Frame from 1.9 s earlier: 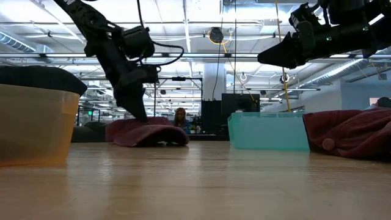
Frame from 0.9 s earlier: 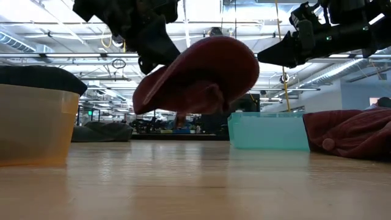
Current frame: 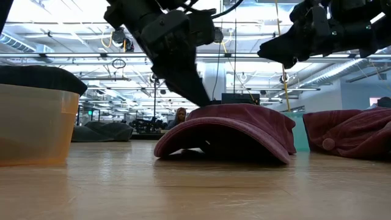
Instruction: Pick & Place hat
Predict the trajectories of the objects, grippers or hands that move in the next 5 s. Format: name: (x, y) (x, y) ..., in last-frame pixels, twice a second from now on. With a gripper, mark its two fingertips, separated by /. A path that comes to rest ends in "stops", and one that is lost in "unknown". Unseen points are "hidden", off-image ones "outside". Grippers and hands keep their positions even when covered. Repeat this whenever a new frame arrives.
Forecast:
maroon baseball cap: (225, 133) (225, 133) (225, 133) (229, 134) (238, 135) (246, 134) stops
robot's left gripper: (208, 104)/(209, 101) (184, 45)/(185, 42) outside outside outside outside outside outside outside stops
robot's right gripper: (261, 47)/(259, 52) (250, 26)/(247, 34) (215, 52)/(216, 65) (212, 99)/(217, 108) (231, 120)/(233, 122) (236, 56)/(235, 57) (231, 42)/(231, 46) (223, 70)/(223, 80) (224, 71)/(225, 82) (229, 76)/(230, 86) (232, 98)/(233, 105)

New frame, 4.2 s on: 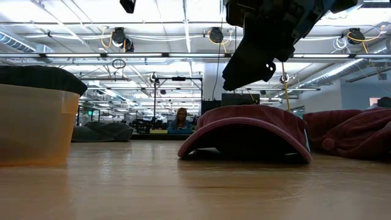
maroon baseball cap: (246, 134) (246, 134) (250, 135) (257, 135) (257, 135) (262, 133) (271, 74) (271, 77) (275, 106) (276, 113) (284, 127)
robot's right gripper: (226, 75)/(228, 85) (230, 88)/(231, 96) (236, 101)/(236, 107) (244, 81)/(244, 88) (250, 109)/(251, 114) (256, 116)/(255, 116) (261, 45)/(261, 45) (274, 56)/(274, 56) (282, 94)/(281, 94) (282, 97)/(282, 96) (287, 98)/(283, 95)

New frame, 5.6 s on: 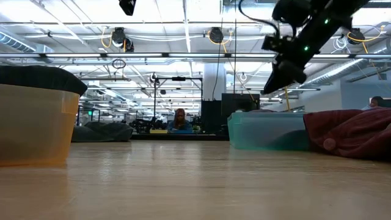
maroon baseball cap: (286, 130) (286, 130) (292, 131) stops
maroon baseball cap: (360, 134) (360, 134) (368, 134) (370, 134) (371, 134) stops
teal plastic bin: (297, 131) (297, 131) (302, 131) stops
robot's right gripper: (267, 92)/(267, 91) (277, 117)/(278, 117) (285, 125)/(285, 125) (274, 104)/(275, 103) (271, 111)/(272, 111) (277, 118)/(277, 118) (268, 103)/(268, 104) (268, 71)/(267, 73) (291, 62)/(287, 66) (351, 91)/(340, 96) (357, 111)/(348, 112)

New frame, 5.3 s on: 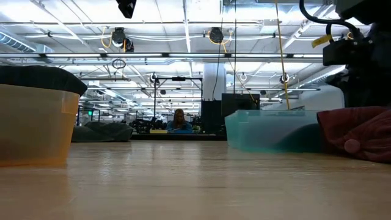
maroon baseball cap: (374, 134) (374, 134) (374, 134) (374, 134) (374, 134) (374, 134) (364, 135) (357, 136) (357, 136) (354, 127) (335, 131)
robot's right gripper: (356, 117)/(348, 117) (347, 106)/(340, 107) (353, 64)/(340, 70) outside/(389, 84) outside outside outside (378, 74)/(366, 87) outside outside outside

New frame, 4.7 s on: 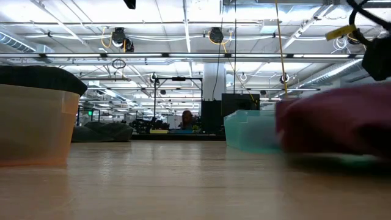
maroon baseball cap: (352, 121) (324, 138) (324, 138) (323, 139) (322, 139) (319, 140) (315, 129) (300, 71) (287, 73) (287, 97) (290, 119)
robot's right gripper: outside outside (367, 36)/(344, 51) (364, 69)/(332, 74) (363, 97)/(331, 96) (353, 96)/(323, 95) (341, 113)/(334, 112) outside/(300, 0) (281, 28)/(281, 29) (284, 81)/(284, 81) (286, 104)/(286, 104)

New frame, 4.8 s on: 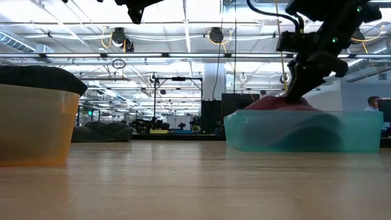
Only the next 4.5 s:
robot's right gripper: (288, 99)/(288, 99) (284, 105)/(283, 104) (278, 101)/(278, 101) (268, 79)/(268, 80) (270, 59)/(269, 60) (266, 54)/(266, 55) (262, 45)/(262, 46) (261, 51)/(262, 54) (267, 21)/(266, 26) (267, 45)/(267, 48)

